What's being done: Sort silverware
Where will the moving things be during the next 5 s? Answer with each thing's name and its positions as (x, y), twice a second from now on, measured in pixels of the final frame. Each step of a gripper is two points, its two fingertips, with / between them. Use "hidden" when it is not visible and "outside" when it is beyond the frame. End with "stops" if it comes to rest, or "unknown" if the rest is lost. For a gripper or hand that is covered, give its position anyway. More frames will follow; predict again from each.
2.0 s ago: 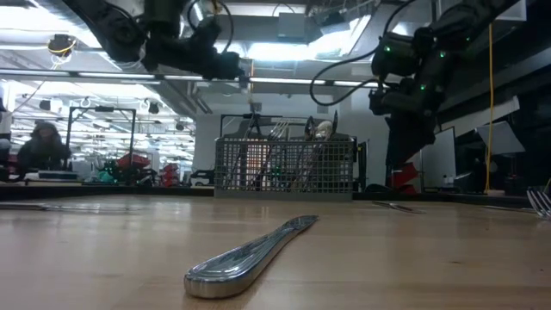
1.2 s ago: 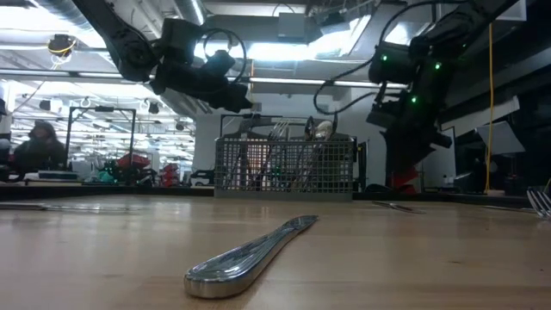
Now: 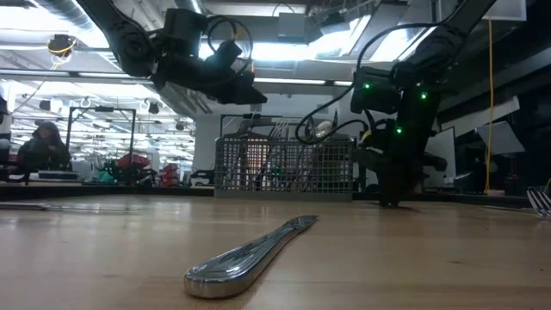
silver table knife: (396, 207) (390, 206) (383, 205) (375, 197) (359, 187) (338, 161) (327, 146) (323, 137) (320, 131) (321, 129) (321, 126)
robot's left gripper: (261, 100)/(267, 101) (263, 116)/(268, 117) (271, 119)/(275, 118) (272, 119)/(276, 118) (270, 130)/(270, 131) (277, 118)/(273, 124) (280, 114)/(275, 122) (278, 117)/(273, 126) (275, 123)/(270, 131) (271, 129)/(269, 132) (268, 133)/(268, 134)
robot's right gripper: (386, 210)/(395, 209) (387, 215)/(391, 215) (378, 216)/(382, 216) (350, 196)/(353, 199) (333, 182)/(336, 186) (314, 156)/(316, 161) (297, 125)/(298, 131) stops

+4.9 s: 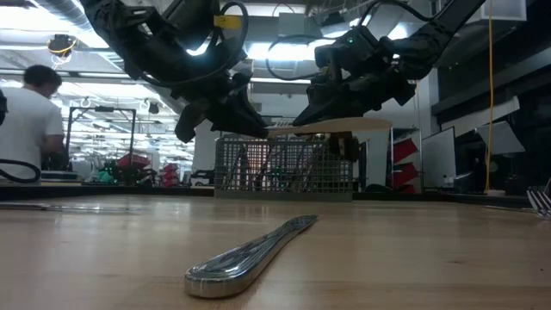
silver table knife: (322, 127) (317, 118) (313, 108) (301, 97) (269, 78) (260, 65) (261, 60) (261, 58) (262, 56) (266, 55) (266, 68)
robot's left gripper: (268, 133)/(268, 134) (268, 134)/(267, 134) (264, 138)/(264, 138) (271, 120)/(272, 119) (247, 96)/(247, 96) (246, 87)/(247, 86) (248, 83)/(248, 82) (249, 83)/(249, 83) (247, 85)/(249, 83) (238, 88)/(245, 81) (220, 126)/(229, 121)
robot's right gripper: (294, 122)/(295, 128) (293, 119)/(295, 131) (285, 70)/(283, 84) (305, 22)/(299, 33) (316, 34)/(313, 41) (291, 40)/(288, 45) (281, 36)/(280, 39) (283, 26)/(281, 30) (281, 30)/(281, 31) (279, 32)/(279, 32) (279, 23)/(279, 23)

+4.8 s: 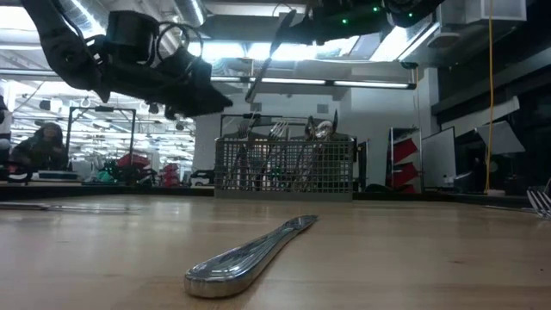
silver table knife: (270, 56) (259, 86) (247, 116) (238, 136) (232, 145) (227, 148) stops
robot's left gripper: (225, 110)/(234, 105) (218, 136)/(227, 131) (218, 137)/(227, 132) (218, 138)/(227, 132) (220, 136)/(228, 130) (222, 103)/(221, 90) (185, 92)/(172, 72) (81, 152)/(59, 138) (45, 194)/(19, 195) (43, 212)/(19, 219) (33, 215)/(30, 216)
robot's right gripper: (281, 31)/(281, 31) (265, 46)/(265, 46) (253, 88)/(254, 88) (248, 105)/(249, 105) (251, 99)/(255, 98) (276, 62)/(279, 63) (289, 21)/(288, 27) outside outside (237, 15)/(233, 27) (233, 58)/(228, 67)

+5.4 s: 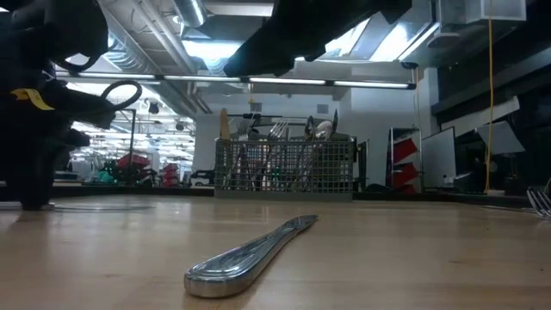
silver table knife: (64, 207) (97, 187) (130, 167) (132, 164) (135, 158) (135, 158) (137, 157) (139, 155) (139, 160) (159, 157) (198, 101)
robot's left gripper: (45, 209)/(41, 209) (107, 187)/(104, 186) (128, 173)/(125, 171) (130, 171)/(127, 170) (138, 164)/(135, 162) (139, 164)/(136, 162) (141, 162)/(137, 160) (143, 160)/(140, 158) (143, 160)/(140, 158) (130, 123)/(126, 120) (112, 68)/(110, 64)
robot's right gripper: (231, 61)/(227, 70) (230, 99)/(228, 103) (232, 105)/(226, 101) (234, 109)/(225, 100) (233, 123)/(226, 111) (226, 115)/(217, 103) (224, 134)/(215, 121) (214, 129)/(211, 123) (213, 127)/(212, 126) (216, 127)/(216, 126) (232, 71)/(232, 71)

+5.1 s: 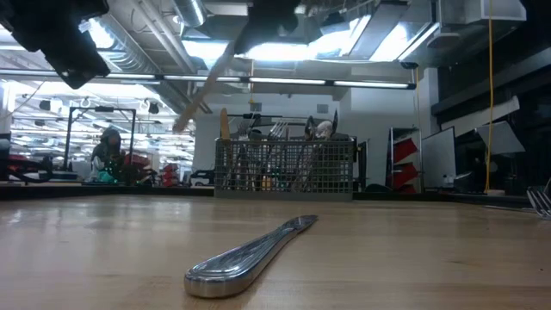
silver table knife: (207, 87) (238, 77) (237, 96) (236, 114) (236, 130) (237, 141) (238, 152) stops
robot's left gripper: (109, 71)/(107, 67) (109, 104)/(107, 101) (114, 105)/(112, 102) (115, 105)/(113, 103) (115, 105)/(113, 103) (114, 105)/(112, 103) (53, 71)/(47, 64) outside outside outside outside
robot's right gripper: (237, 54)/(237, 54) (264, 42)/(264, 42) (265, 71)/(265, 71) (251, 80)/(251, 80) (241, 82)/(242, 82) (243, 82)/(246, 81) (229, 49)/(231, 48) outside outside outside outside

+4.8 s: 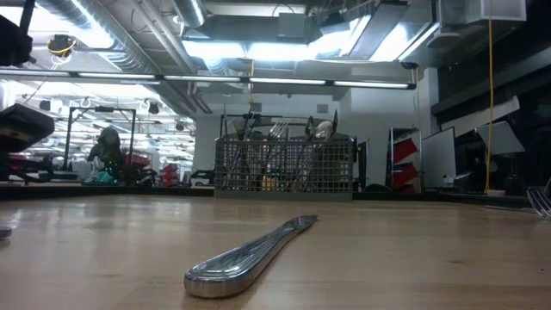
silver table knife: (4, 232) (7, 232) (11, 231) (25, 227) (47, 220) (70, 214) (75, 214) (77, 215) (83, 215) (91, 214) (96, 214)
robot's left gripper: outside outside outside outside (29, 210)/(21, 210) (65, 207)/(62, 207) (67, 212)/(48, 212) (68, 225)/(61, 226) (79, 222)/(74, 222) (90, 220)/(86, 220) (96, 217)/(93, 215)
robot's right gripper: outside outside outside outside (288, 34)/(286, 36) (300, 87)/(297, 87) (281, 108)/(278, 109) (260, 105)/(259, 105) (237, 90)/(238, 93) (218, 73)/(220, 84) (209, 158)/(212, 159)

